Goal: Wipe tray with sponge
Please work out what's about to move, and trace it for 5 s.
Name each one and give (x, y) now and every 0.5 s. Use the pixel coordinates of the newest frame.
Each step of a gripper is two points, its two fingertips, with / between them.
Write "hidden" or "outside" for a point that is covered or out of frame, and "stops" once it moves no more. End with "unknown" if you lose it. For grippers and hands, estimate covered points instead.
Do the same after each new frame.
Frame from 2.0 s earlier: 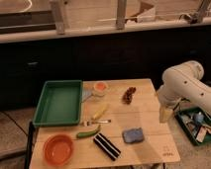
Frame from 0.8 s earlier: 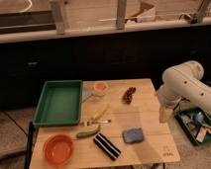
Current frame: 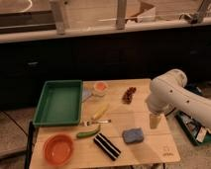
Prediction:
robot's right gripper: (154, 127)/(147, 104) (149, 132)/(141, 109) (144, 136)/(137, 113) (142, 139)/(135, 116) (142, 140)/(134, 118) (141, 141)/(134, 119) (140, 143)/(132, 121) (139, 143)/(132, 123) (139, 143)/(132, 124) (138, 143)/(132, 125) (137, 141)/(132, 128)

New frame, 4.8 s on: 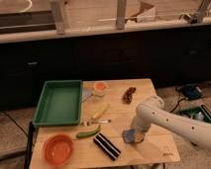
blue sponge: (133, 136) (133, 134) (132, 132) (129, 130) (122, 126) (115, 122) (107, 118) (99, 115) (96, 112) (95, 111) (93, 108)
robot's right gripper: (138, 142)/(132, 127) (136, 139)/(133, 130) (134, 129)/(133, 128) (129, 126)/(128, 124) (122, 123)/(122, 121) (117, 120)/(116, 118) (108, 116)/(107, 114) (99, 113)/(98, 111) (95, 111)/(95, 109) (94, 109)/(93, 107) (92, 106)/(92, 105)

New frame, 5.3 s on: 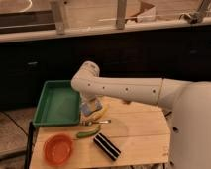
blue sponge: (91, 107) (90, 104) (86, 101) (82, 100) (79, 99) (77, 99) (75, 100) (72, 101) (71, 102) (69, 103) (68, 104)
robot's right gripper: (91, 105)/(90, 104) (89, 102)/(88, 101) (86, 99)/(85, 98) (82, 98)/(81, 97) (78, 97)/(77, 96) (75, 98)/(74, 97) (73, 98)/(72, 97) (71, 99)/(70, 98) (69, 100)/(68, 99) (66, 101)/(65, 100) (66, 102)/(65, 102)

